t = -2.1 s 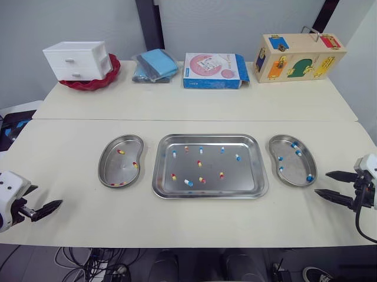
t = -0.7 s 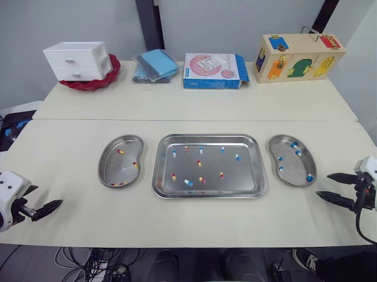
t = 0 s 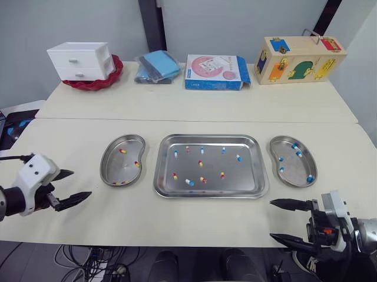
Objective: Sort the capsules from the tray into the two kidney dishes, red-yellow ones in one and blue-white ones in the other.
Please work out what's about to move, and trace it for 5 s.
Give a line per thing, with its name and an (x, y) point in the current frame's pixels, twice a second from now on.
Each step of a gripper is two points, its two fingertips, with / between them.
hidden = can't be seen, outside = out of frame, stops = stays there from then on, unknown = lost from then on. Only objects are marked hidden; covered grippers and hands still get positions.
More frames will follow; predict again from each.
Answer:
red-yellow capsule: (175, 176) (175, 176) (177, 175) (177, 175) (177, 175) (184, 179) (183, 179) (184, 179) hidden hidden hidden
left gripper: (74, 172)/(92, 192) (141, 155)/(148, 179) (169, 155)/(168, 179) (178, 161)/(174, 180) (179, 167)/(176, 180) (179, 173)/(178, 178) (184, 169)/(179, 181) (186, 172)/(181, 187) (185, 178)/(184, 183) (183, 172)/(181, 180) (181, 163)/(178, 179)
right gripper: (269, 202)/(269, 234) (257, 202)/(254, 237) (257, 201)/(250, 233) (257, 199)/(247, 230) (256, 198)/(245, 229) (258, 197)/(245, 227) stops

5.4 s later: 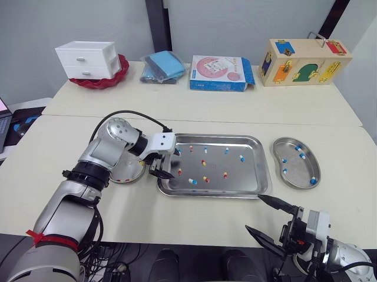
red-yellow capsule: (180, 172) (180, 172) (180, 172) (180, 172) (180, 172) (171, 170) (149, 166) (127, 162) (124, 158) (123, 158) (120, 179)
left gripper: (180, 155)/(175, 177) (181, 159)/(177, 178) (182, 163)/(178, 179) (183, 167)/(180, 179) (183, 170)/(181, 177) (174, 169)/(173, 173) (151, 165)/(152, 169) (128, 160)/(130, 165) (125, 156)/(130, 164) (124, 149)/(135, 171) (119, 152)/(131, 173)
right gripper: (257, 195)/(244, 225) (257, 195)/(244, 225) (257, 195)/(244, 225) (257, 196)/(244, 225) (256, 196)/(243, 225) (255, 197)/(243, 227) (252, 199)/(245, 233) (249, 202)/(246, 239) (249, 196)/(246, 232) (250, 196)/(246, 230) (263, 192)/(257, 224)

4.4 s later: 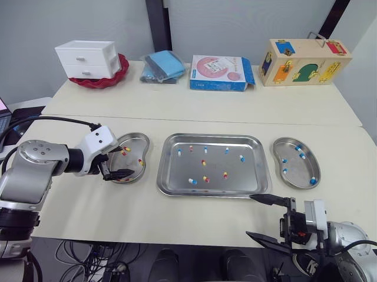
red-yellow capsule: (123, 153) (120, 179) (120, 179) (120, 180) (120, 180) (120, 179) (120, 179) (118, 180) stops
left gripper: (123, 149)/(135, 171) (126, 148)/(137, 170) (91, 166)/(106, 185) (55, 183)/(75, 200) (59, 190)/(81, 206) (88, 188)/(112, 207) (117, 187)/(142, 207) (119, 189)/(146, 207) (117, 188)/(145, 205) (118, 189)/(146, 206) (120, 192)/(147, 211)
right gripper: (249, 196)/(246, 231) (255, 193)/(250, 226) (293, 189)/(285, 216) (331, 185)/(320, 206) (314, 175)/(302, 194) (260, 161)/(247, 180) (207, 147)/(192, 166) (178, 148)/(170, 160) (168, 151)/(165, 160) (169, 151)/(167, 159) (171, 149)/(170, 154)

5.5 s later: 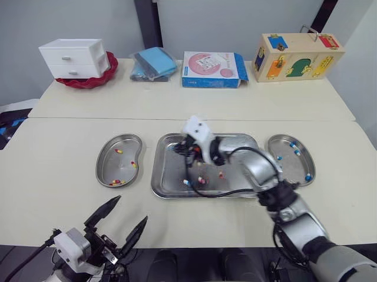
blue-white capsule: (173, 149) hidden hidden hidden hidden hidden hidden (301, 175) (301, 175) (302, 175) hidden
left gripper: (121, 195)/(148, 216) (142, 197)/(163, 226) (162, 199)/(178, 236) (161, 199)/(177, 234) (159, 198)/(176, 233) (138, 195)/(156, 226) (86, 188)/(107, 212) (47, 182)/(69, 200) (64, 177)/(83, 197) (123, 160)/(132, 187) (137, 171)/(149, 200)
right gripper: (173, 147)/(173, 150) (234, 153)/(234, 155) (296, 158)/(295, 160) (301, 156)/(294, 163) (306, 153)/(293, 166) (312, 160)/(297, 178) (319, 180)/(310, 203) (324, 197)/(320, 223) (312, 200)/(309, 229) (279, 200)/(276, 233) (254, 183)/(250, 215)

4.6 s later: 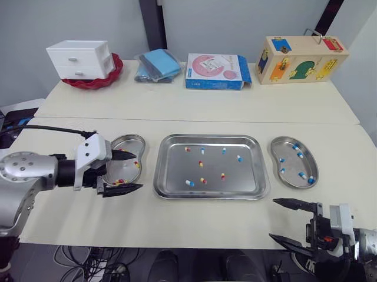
blue-white capsule: (190, 183) (191, 183) (193, 182) hidden hidden hidden hidden hidden hidden hidden (297, 172)
left gripper: (137, 156)/(143, 185) (137, 175)/(150, 204) (138, 194)/(157, 223) (136, 195)/(159, 220) (133, 194)/(159, 217) (131, 192)/(158, 213) (137, 190)/(162, 214) (160, 199)/(179, 235) (165, 200)/(183, 237) (165, 199)/(182, 235) (164, 198)/(182, 233)
right gripper: (272, 200)/(269, 234) (249, 179)/(246, 210) (226, 158)/(223, 186) (203, 165)/(198, 184) (189, 173)/(184, 184) (187, 178)/(186, 185) (200, 177)/(200, 180) (261, 162)/(261, 165) (295, 158)/(295, 160) (301, 157)/(299, 161) (302, 156)/(298, 161)

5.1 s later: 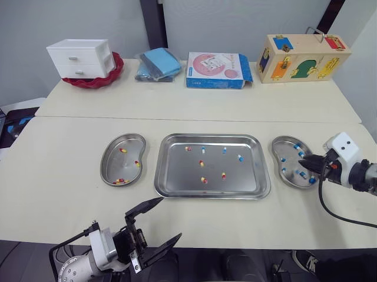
blue-white capsule: (297, 172) (289, 179) stops
left gripper: (164, 197)/(182, 233) (146, 192)/(166, 223) (104, 179)/(128, 196) (50, 183)/(75, 198) (79, 167)/(100, 185) (140, 135)/(151, 160) (184, 138)/(186, 162) (190, 143)/(192, 163) (190, 147)/(192, 160) (191, 151)/(192, 158) (191, 153)/(192, 156)
right gripper: (302, 156)/(297, 162) (309, 159)/(297, 175) (317, 175)/(307, 198) (325, 199)/(322, 225) (311, 202)/(306, 229) (284, 203)/(276, 234) (279, 204)/(266, 233) (276, 206)/(262, 233) stops

